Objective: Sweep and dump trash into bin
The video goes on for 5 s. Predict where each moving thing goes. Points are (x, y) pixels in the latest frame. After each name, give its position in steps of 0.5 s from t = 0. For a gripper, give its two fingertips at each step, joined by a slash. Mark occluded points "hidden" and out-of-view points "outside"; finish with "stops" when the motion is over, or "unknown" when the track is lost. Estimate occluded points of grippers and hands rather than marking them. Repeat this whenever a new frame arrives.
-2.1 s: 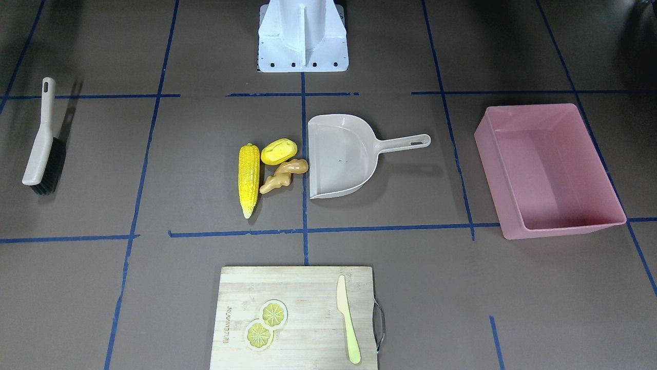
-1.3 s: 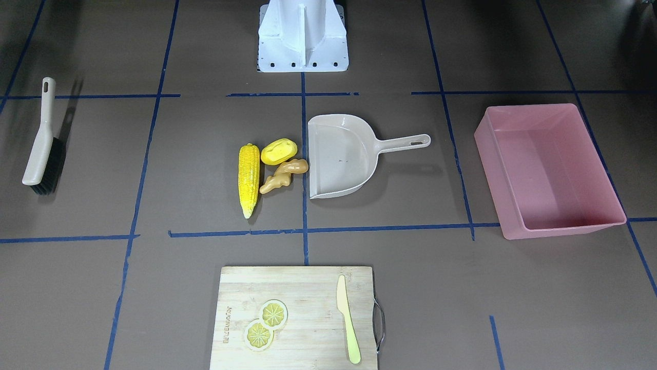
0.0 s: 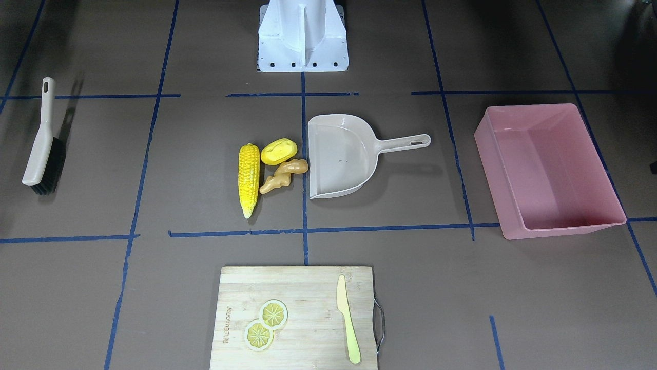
white brush with black bristles: (43, 144) (43, 144) (43, 144) (43, 144) (43, 144) (53, 143) (66, 142) (97, 145) (130, 148) (156, 150) (164, 151)
robot's left gripper: outside/(656, 171) (610, 183)/(572, 168) (518, 189)/(484, 165) (491, 193)/(459, 166) (483, 195)/(452, 167) (475, 195)/(445, 167) (464, 198)/(435, 167) (442, 188)/(424, 153) (415, 171)/(402, 139) (403, 166)/(392, 136) (402, 163)/(392, 136)
robot's right gripper: outside outside (34, 101)/outside (60, 109)/(25, 109) (70, 113)/(38, 113) (64, 115)/(49, 115) (73, 112)/(64, 113) (118, 116)/(109, 118) (148, 121)/(139, 124) (160, 122)/(151, 124) (163, 121)/(153, 123)

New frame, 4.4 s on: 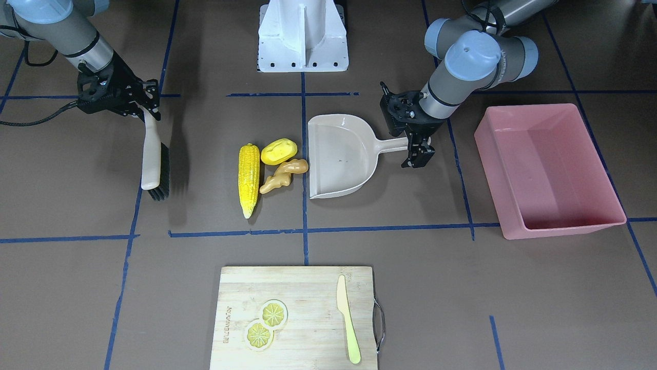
white brush with black bristles: (154, 150) (162, 150) (169, 151) (177, 151) (186, 151) (195, 150) (210, 151) (226, 150) (243, 146) (259, 143) (256, 141)
white dustpan: (351, 154) (352, 158) (353, 162) (353, 165) (351, 164) (349, 163) (346, 162) (339, 163) (329, 164) (319, 166) (314, 169)
yellow corn cob: (248, 180) (248, 180) (248, 180) (248, 180) (248, 180) (248, 180) (248, 180) (256, 178) (270, 175) (285, 172) (293, 174)
yellow potato: (279, 151) (279, 151) (279, 151) (279, 151) (279, 151) (279, 151) (279, 151) (286, 152) (298, 153) (310, 154) (316, 157)
tan ginger root: (284, 175) (284, 175) (284, 175) (284, 175) (284, 175) (284, 175) (284, 175) (289, 177) (300, 180) (310, 183) (318, 188)
robot's left gripper: (405, 167)/(394, 136) (401, 164)/(391, 135) (402, 162)/(394, 140) (403, 159)/(399, 148) (401, 158)/(397, 147) (400, 158)/(397, 148) (397, 158)/(394, 147) (386, 158)/(384, 148) (369, 158)/(366, 148) (362, 159)/(360, 149) (360, 164)/(356, 154)
robot's right gripper: (159, 121)/(149, 124) (162, 121)/(152, 124) (170, 122)/(160, 124) (180, 123)/(170, 125) (190, 122)/(180, 124) (199, 122)/(190, 124) (211, 124)/(201, 125) (237, 123)/(228, 125) (265, 117)/(256, 119) (287, 115)/(278, 116) (272, 109)/(263, 110)

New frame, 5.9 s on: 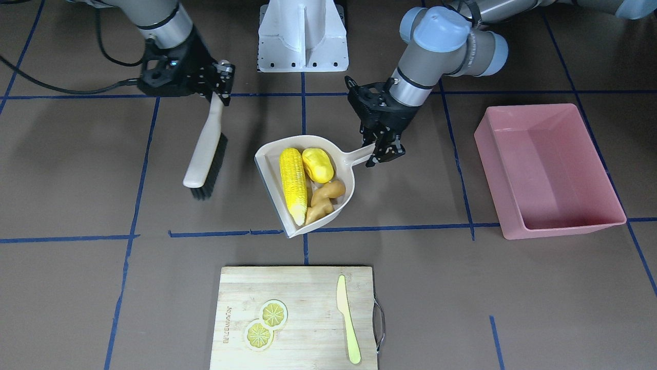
white brush with black bristles: (209, 144) (171, 152) (133, 159) (135, 160) (137, 161) (139, 162) (143, 162) (147, 162) (154, 161) stops
white dustpan: (313, 180) (427, 183) (537, 186) (572, 184) (606, 183) (628, 182) (638, 184) (648, 185) (592, 187) (477, 177) (390, 163)
yellow corn cob: (294, 185) (405, 186) (514, 186) (548, 183) (582, 180) (583, 173) (553, 161) (522, 149) (513, 145) stops
yellow potato: (317, 164) (429, 164) (537, 164) (575, 166) (614, 168) (620, 169) (597, 171) (574, 172) hidden hidden (563, 172)
tan ginger root: (324, 201) (439, 207) (550, 213) (584, 210) (617, 207) (617, 207) (584, 210) (551, 213) hidden hidden (541, 214)
robot's left gripper: (368, 167)/(362, 157) (450, 174)/(441, 162) (589, 167)/(579, 154) outside/(655, 153) outside outside outside outside outside (538, 172)/(532, 158) (430, 155)/(428, 143)
robot's right gripper: (230, 105)/(219, 105) (176, 117)/(165, 116) (155, 120)/(144, 119) (154, 122)/(143, 121) (155, 123)/(144, 123) (158, 124)/(147, 123) (161, 126)/(150, 125) (164, 126)/(153, 125) (172, 125)/(161, 124) stops

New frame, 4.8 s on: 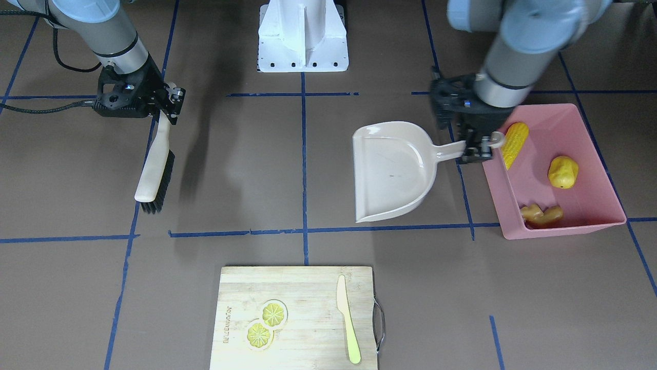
white brush with black bristles: (157, 160) (158, 161) (159, 162) (160, 163) (147, 164) (113, 159) (66, 150) (56, 149) stops
white dustpan: (402, 168) (374, 158) (356, 153) stops
robot's left gripper: (466, 164)/(463, 151) (414, 150)/(413, 138) (403, 148)/(402, 136) (406, 155)/(401, 126) (432, 161)/(423, 131) (561, 181)/(531, 153) (652, 188)/(607, 162) outside/(630, 163) outside outside outside
robot's right gripper: (174, 124)/(163, 124) (175, 125)/(164, 125) (175, 127)/(164, 126) (177, 128)/(166, 127) (169, 129)/(158, 128) (124, 125)/(112, 125) (76, 115)/(66, 115) (65, 120)/(55, 120) (65, 122)/(50, 122) (28, 121)/outside outside

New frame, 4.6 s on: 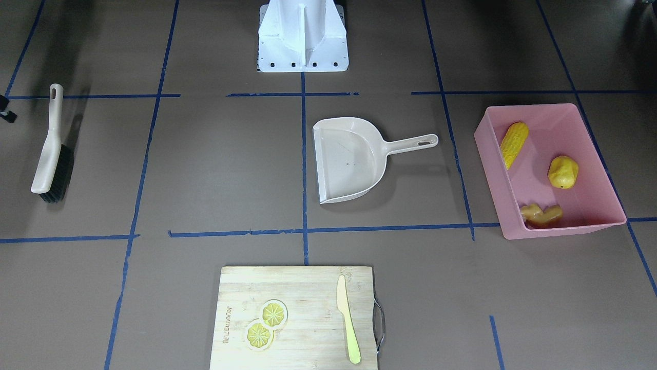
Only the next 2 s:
robot's right gripper: (12, 120)/outside outside outside outside outside

